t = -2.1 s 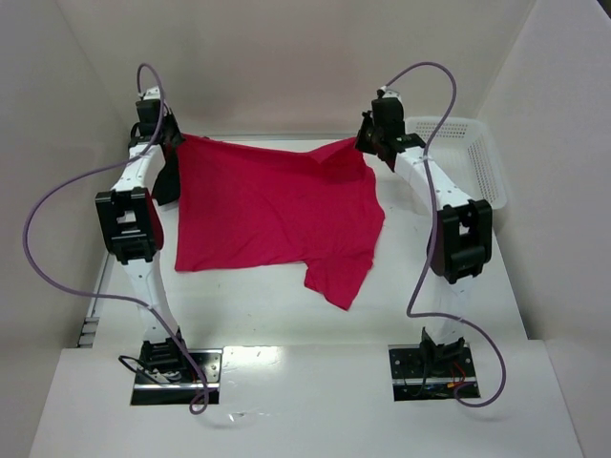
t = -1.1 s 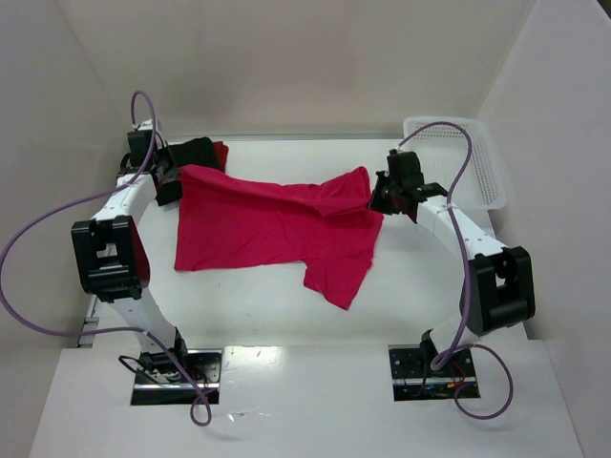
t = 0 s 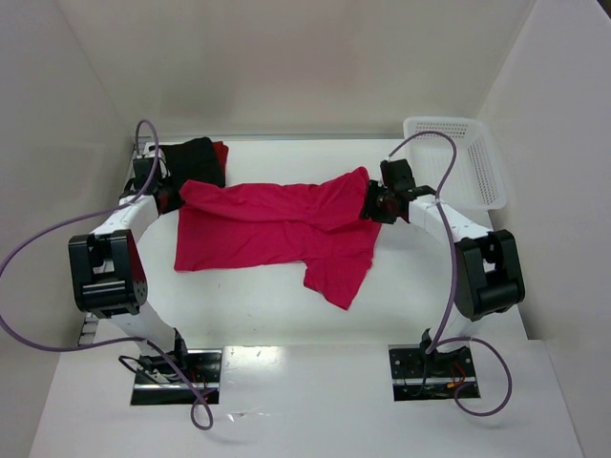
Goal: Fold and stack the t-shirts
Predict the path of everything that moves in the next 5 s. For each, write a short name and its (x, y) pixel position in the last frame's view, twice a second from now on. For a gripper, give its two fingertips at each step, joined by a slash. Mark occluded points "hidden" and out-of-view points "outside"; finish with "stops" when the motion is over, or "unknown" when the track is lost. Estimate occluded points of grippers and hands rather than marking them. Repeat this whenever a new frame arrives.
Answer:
robot's left gripper: (178, 204)/(179, 204) (160, 187)/(184, 179) (172, 187)/(196, 179) (203, 226)/(228, 220) (203, 248)/(214, 246) (211, 253)/(211, 253) (214, 255)/(214, 255) (225, 273)/(225, 273) (229, 241)/(229, 241) (227, 233)/(227, 233) (235, 235)/(235, 235)
robot's right gripper: (361, 216)/(374, 219) (352, 176)/(380, 182) (353, 187)/(379, 192) (359, 204)/(386, 209) (352, 240)/(365, 240) (359, 248)/(359, 248) (363, 252)/(363, 252) (365, 269)/(365, 269) (361, 246)/(361, 246) (353, 240)/(353, 240) (346, 243)/(346, 243)

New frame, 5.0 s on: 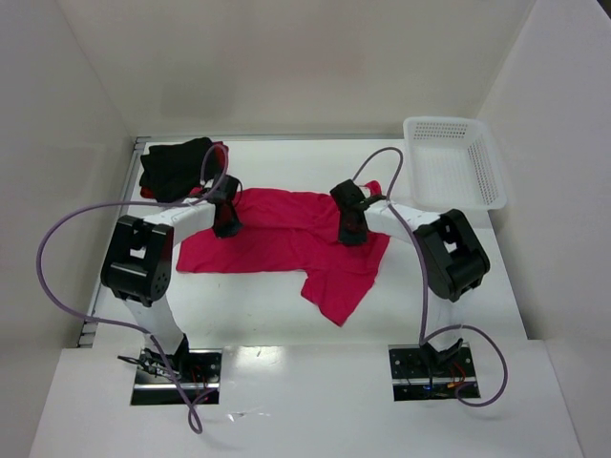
crimson t-shirt: (290, 239) (291, 241) (296, 258) stops
robot's left gripper: (233, 234)/(233, 234) (239, 241)/(239, 241) (235, 272)/(235, 272) (212, 238)/(219, 233) (186, 203)/(200, 195) (196, 203)/(209, 199) (202, 207)/(214, 204) (183, 194)/(204, 190) (195, 214)/(211, 210) (204, 212)/(204, 212) (193, 206)/(193, 206)
robot's right gripper: (348, 244)/(348, 244) (348, 246)/(348, 246) (357, 278)/(357, 278) (361, 243)/(365, 244) (368, 213)/(396, 224) (369, 206)/(393, 214) (365, 193)/(384, 200) (364, 194)/(384, 201) (364, 194)/(384, 201) (374, 202)/(374, 202) (391, 198)/(391, 198)

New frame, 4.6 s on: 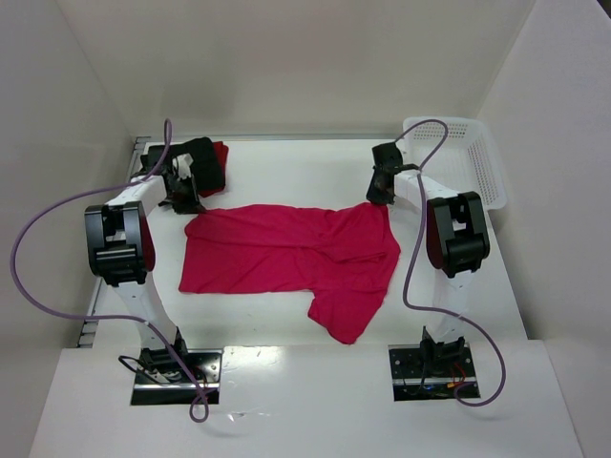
robot's left gripper: (204, 212)/(204, 212) (193, 206)/(193, 206) (187, 206)/(196, 202) (175, 192)/(191, 187) (206, 201)/(223, 198) (218, 221)/(224, 220) (220, 225)/(221, 225) (216, 210)/(231, 208) (179, 205)/(193, 200) (192, 212)/(199, 209) (193, 210)/(195, 209)
robot's right gripper: (374, 202)/(374, 202) (391, 198)/(391, 198) (389, 199)/(391, 200) (370, 179)/(395, 189) (346, 198)/(372, 203) (362, 227)/(378, 230) (372, 234)/(376, 235) (366, 217)/(375, 220) (357, 222)/(360, 223) (358, 231)/(359, 231) (360, 234)/(362, 235)

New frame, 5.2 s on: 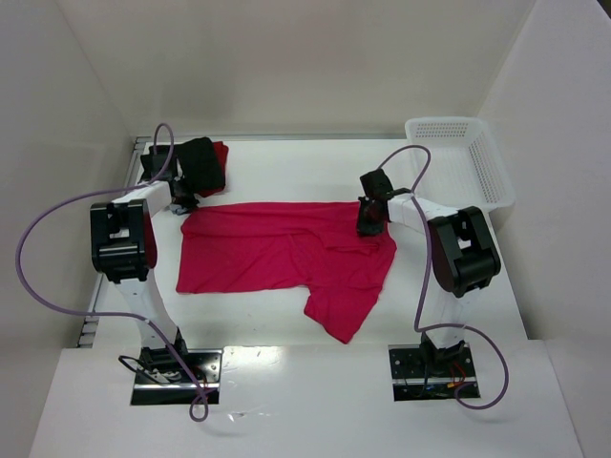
robot's left gripper: (192, 210)/(195, 209) (177, 205)/(191, 198) (188, 222)/(203, 215) (212, 219)/(212, 219) (216, 227)/(216, 227) (217, 228)/(217, 228) (218, 227)/(218, 227) (220, 227)/(220, 227) (218, 227)/(221, 225) (209, 222)/(223, 217) (199, 228)/(217, 218)
robot's right gripper: (360, 234)/(362, 235) (360, 232)/(362, 232) (311, 187)/(313, 187) (267, 207)/(269, 207) (269, 203)/(273, 202) (277, 207)/(286, 204) (287, 202)/(287, 202) (298, 189)/(300, 189) (319, 191)/(332, 189) (349, 223)/(354, 223) (348, 202)/(379, 208)

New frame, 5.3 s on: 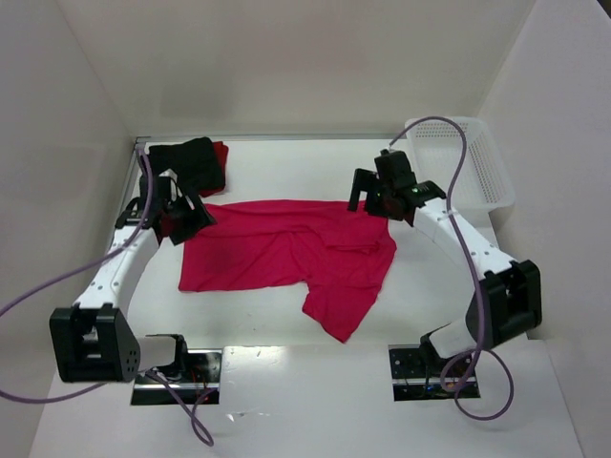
robot's left gripper: (195, 234)/(216, 222) (187, 253)/(210, 233) (197, 254)/(220, 235) (201, 265)/(226, 248) (196, 261)/(221, 243) (191, 255)/(217, 237) (188, 255)/(214, 237) (181, 260)/(205, 241) (179, 276)/(198, 252) (177, 295)/(194, 271) (185, 284)/(185, 284)
robot's right gripper: (350, 207)/(381, 213) (348, 252)/(380, 256) (348, 258)/(377, 260) (343, 277)/(372, 281) (339, 338)/(370, 337) (339, 327)/(367, 333) (342, 322)/(361, 327) (345, 324)/(353, 326) (347, 323)/(349, 323) (346, 321)/(348, 322) (343, 319)/(346, 319)

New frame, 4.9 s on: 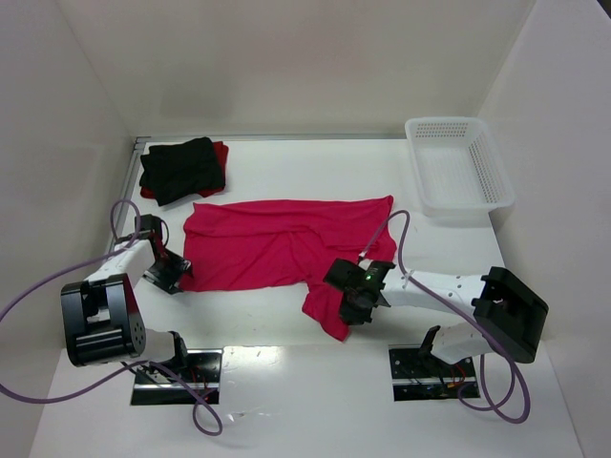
crimson t-shirt: (294, 253) (294, 252) (298, 250) (299, 249) (299, 250) (298, 250) (295, 246) (291, 237) (293, 230) (292, 229) (291, 225)
robot's left gripper: (181, 291)/(190, 277) (183, 279)/(183, 279) (178, 249)/(178, 249) (177, 247)/(177, 247) (177, 247)/(177, 247) (177, 249)/(177, 249) (178, 248)/(178, 248) (177, 225)/(177, 225) (184, 227)/(184, 227) (187, 226)/(187, 226) (187, 224)/(187, 224)
robot's right gripper: (345, 321)/(348, 321) (341, 313)/(342, 313) (341, 269)/(341, 269) (342, 301)/(370, 310) (342, 318)/(363, 323) (351, 319)/(351, 319) (342, 287)/(342, 287) (364, 242)/(364, 242) (365, 217)/(365, 217) (363, 208)/(363, 208) (363, 197)/(363, 197)

